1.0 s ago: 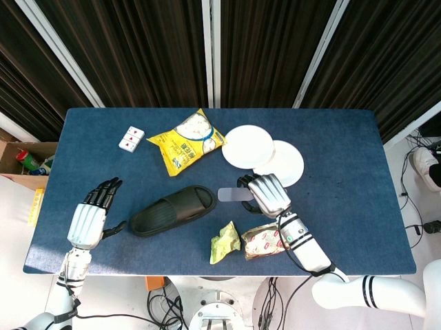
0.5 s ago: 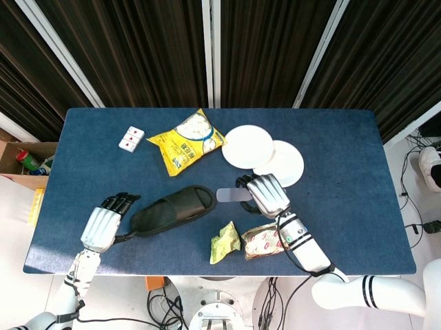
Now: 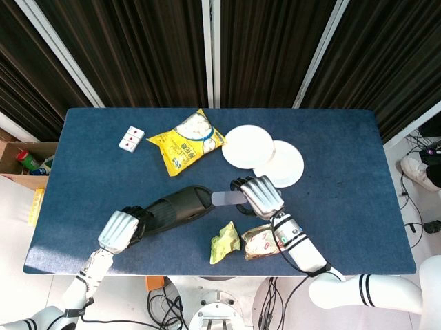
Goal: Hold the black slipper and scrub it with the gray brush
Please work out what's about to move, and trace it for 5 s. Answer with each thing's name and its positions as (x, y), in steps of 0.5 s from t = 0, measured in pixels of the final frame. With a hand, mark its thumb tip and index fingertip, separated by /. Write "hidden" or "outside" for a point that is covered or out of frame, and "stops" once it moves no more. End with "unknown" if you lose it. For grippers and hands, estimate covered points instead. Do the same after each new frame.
gray brush: (246, 197) (233, 202) (222, 204) (212, 202) (217, 184) (203, 199) (205, 200) (206, 189) (202, 193) (205, 204) (204, 196)
right robot hand: (236, 204)/(232, 188) (224, 210)/(217, 195) (214, 213)/(208, 195) (206, 211)/(198, 194) (209, 194)/(199, 177) (197, 208)/(186, 192) (198, 209)/(187, 194) (197, 200)/(187, 183) (196, 202)/(184, 186) (198, 213)/(186, 198) (198, 204)/(186, 189)

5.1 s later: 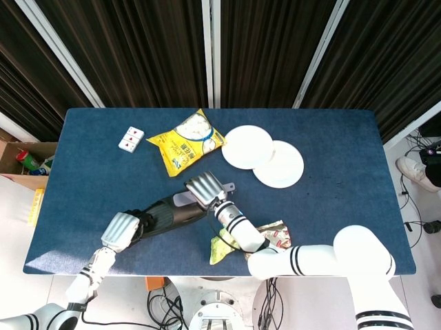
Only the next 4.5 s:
gray brush: (204, 194) (208, 183) (208, 194) (216, 201) (217, 189) (232, 177) (274, 191) (310, 209) (314, 211) (311, 208)
left robot hand: (143, 234)/(153, 218) (143, 234)/(153, 218) (143, 234)/(153, 218) (143, 234)/(154, 218) (143, 234)/(153, 218) (142, 233)/(152, 215) (134, 228)/(143, 198) (122, 211)/(120, 179) (123, 213)/(122, 181) (124, 214)/(124, 182)
right robot hand: (198, 203)/(186, 187) (201, 193)/(191, 176) (201, 203)/(190, 186) (207, 208)/(194, 193) (207, 197)/(196, 183) (221, 187)/(210, 172) (264, 200)/(254, 184) (301, 215)/(293, 200) stops

